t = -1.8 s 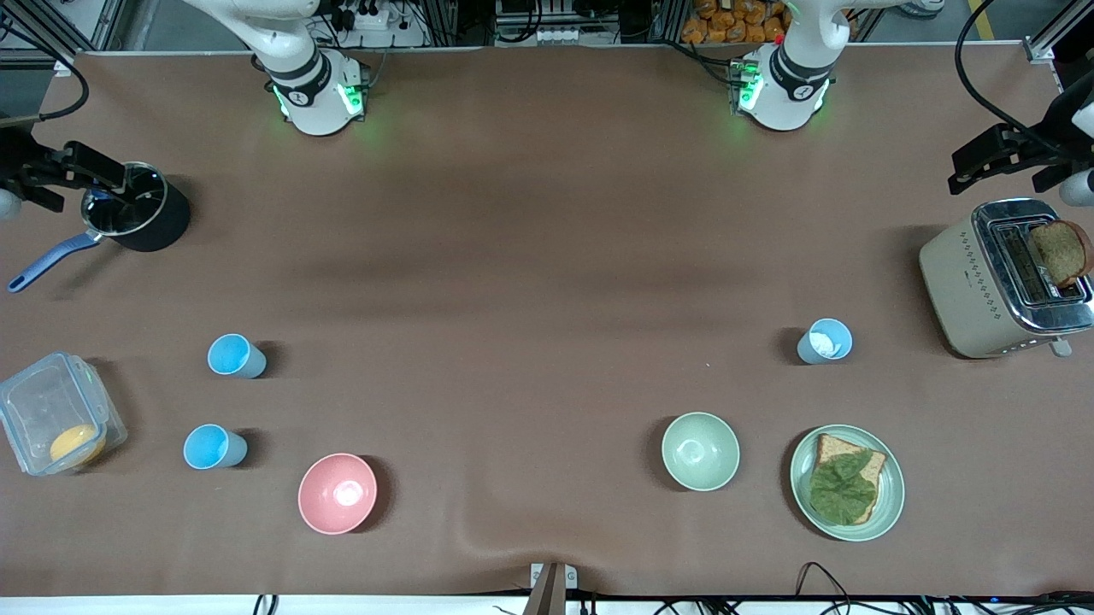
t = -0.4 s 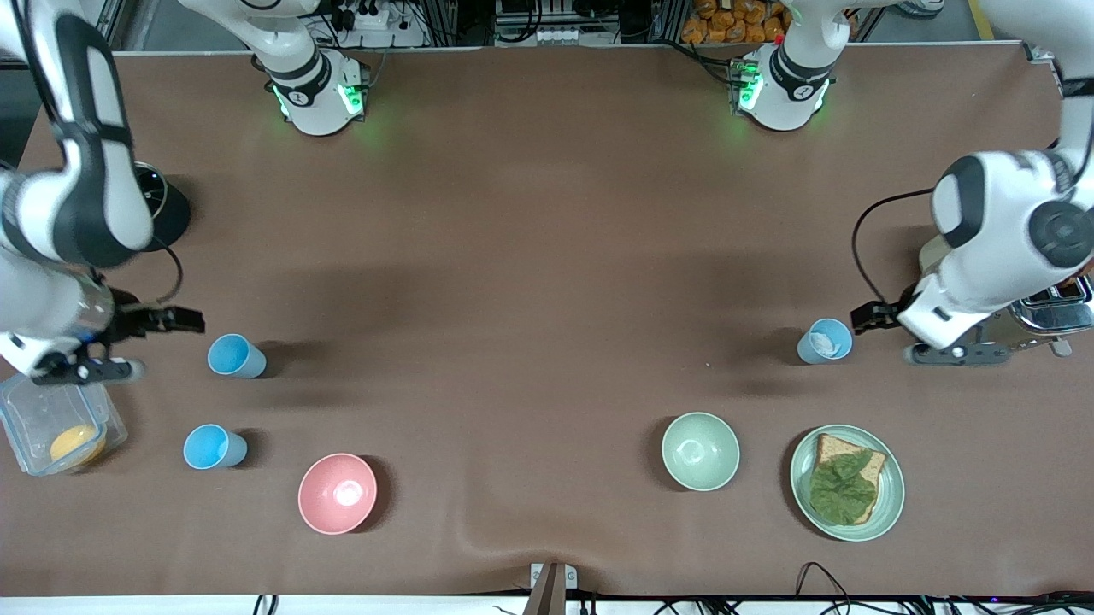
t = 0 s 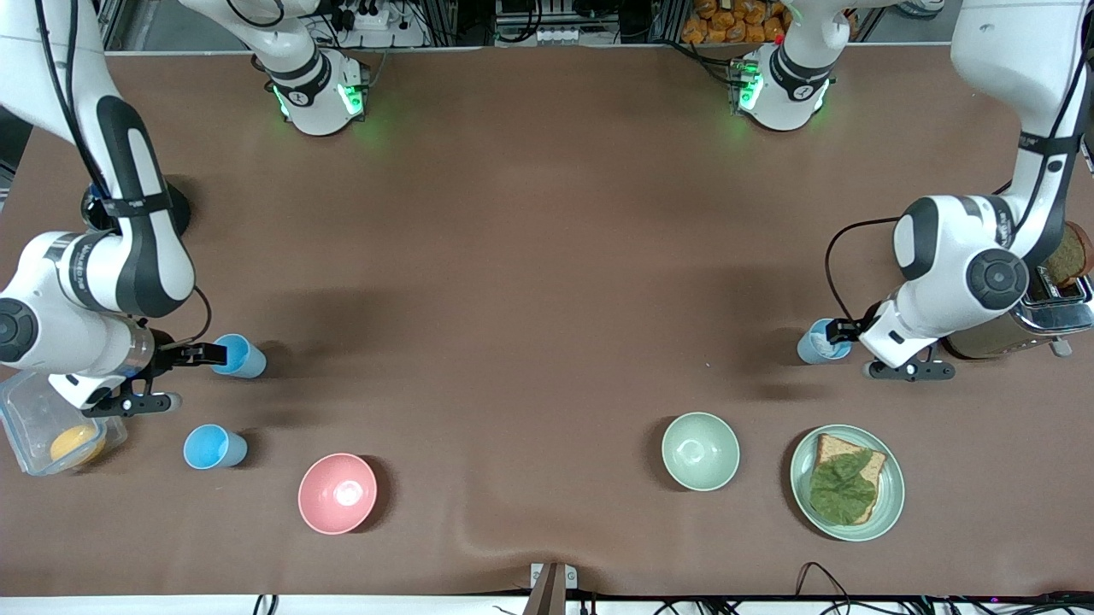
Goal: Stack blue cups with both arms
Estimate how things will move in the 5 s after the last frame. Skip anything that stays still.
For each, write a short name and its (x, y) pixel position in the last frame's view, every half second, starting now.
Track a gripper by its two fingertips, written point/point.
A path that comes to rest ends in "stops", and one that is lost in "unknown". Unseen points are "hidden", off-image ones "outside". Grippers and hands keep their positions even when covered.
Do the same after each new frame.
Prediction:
blue cup: (236, 357) (236, 357) (236, 357) (235, 354) (279, 331) (309, 318) (338, 305) (368, 292) (342, 291) (324, 296) (306, 301)
light blue cup: (824, 342) (823, 343) (783, 350) (608, 306) (509, 268) (508, 268) (507, 268) (506, 268) (506, 268) hidden hidden
robot's left gripper: (834, 341)/(871, 342) (835, 348)/(845, 348) (801, 354)/(803, 355) (623, 307)/(625, 307) (528, 269)/(530, 269) (513, 266)/(529, 263) (500, 266)/(543, 258) stops
robot's right gripper: (171, 365)/(221, 361) (189, 361)/(231, 358) (213, 364)/(225, 363) (215, 359)/(217, 359) (263, 336)/(265, 336) (329, 294)/(331, 294) (408, 277)/(410, 277) (408, 277)/(410, 277) (305, 294)/(307, 294) (276, 304)/(277, 303) (278, 307)/(280, 306)

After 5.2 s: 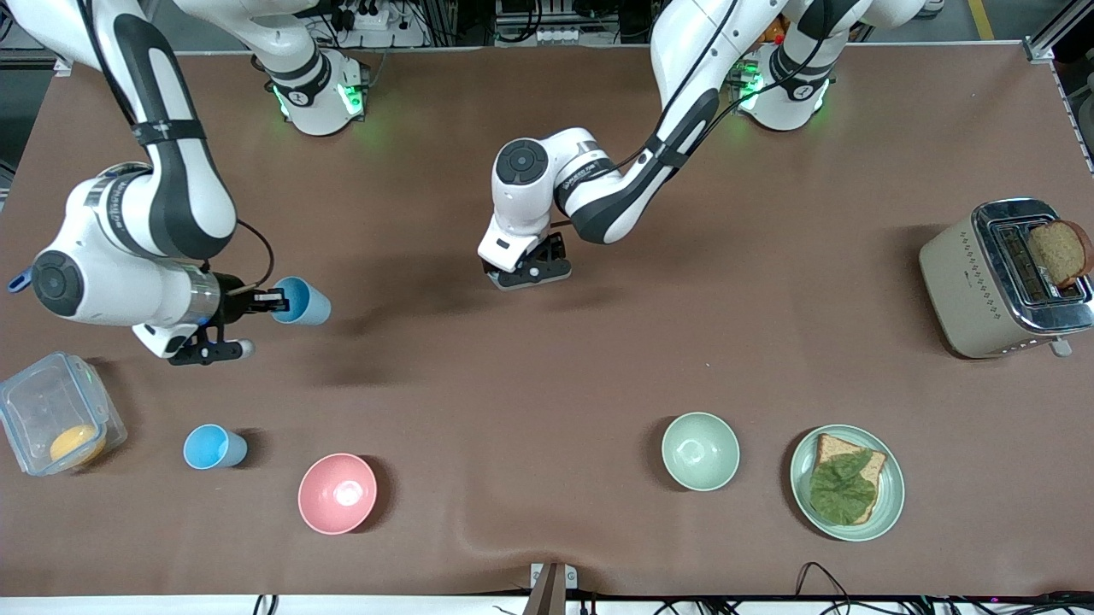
blue cup: (301, 302) (311, 301) (311, 301) (311, 301) (331, 301) (379, 294) (451, 271) (499, 258) stops
robot's left gripper: (500, 268)/(543, 260) (500, 268)/(543, 260) (502, 275)/(545, 265) (534, 293)/(584, 289) (543, 284)/(594, 280) (583, 314)/(636, 303) (641, 326)/(696, 308) (777, 339)/(836, 319) (880, 317)/(944, 303) (908, 284)/(978, 276) (913, 269)/(985, 261)
robot's right gripper: (284, 306)/(286, 306) (295, 305)/(297, 305) (295, 305)/(296, 305) (295, 305)/(296, 305) (303, 304)/(305, 304) (369, 295)/(371, 295) (436, 271)/(437, 271) (493, 255)/(494, 256) (483, 252)/(485, 253) (481, 249)/(488, 251) (452, 250)/(492, 259)

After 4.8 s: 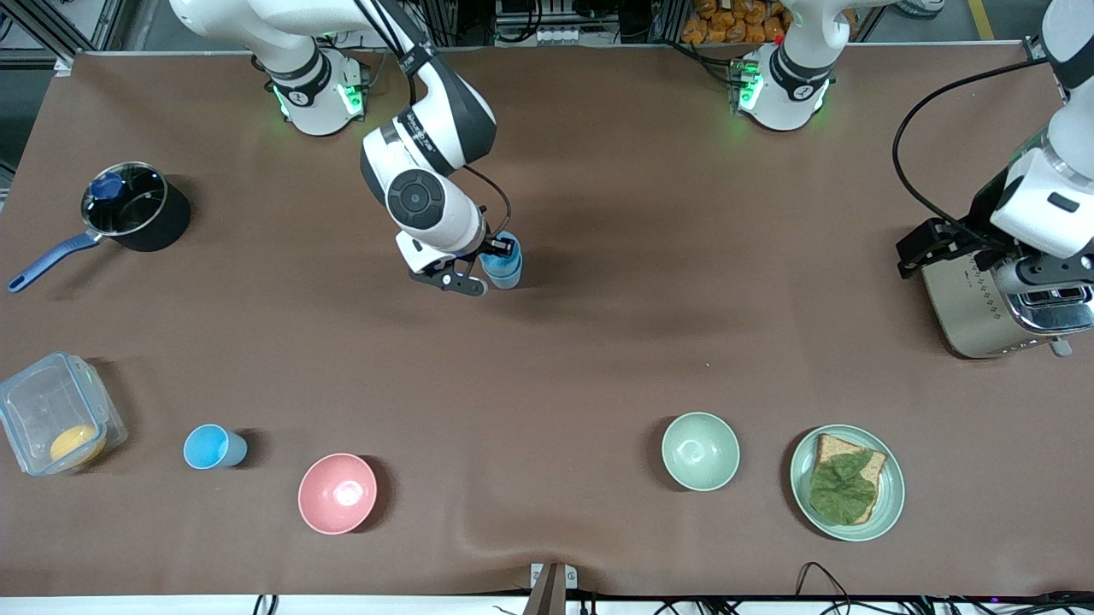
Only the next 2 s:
robot's left gripper: (905, 274)/(976, 266) (932, 265)/(1008, 263) (917, 248)/(993, 250) stops
robot's right gripper: (473, 245)/(500, 251) (379, 267)/(428, 273) (230, 255)/(283, 250) (69, 212)/(135, 205) (47, 194)/(117, 191)

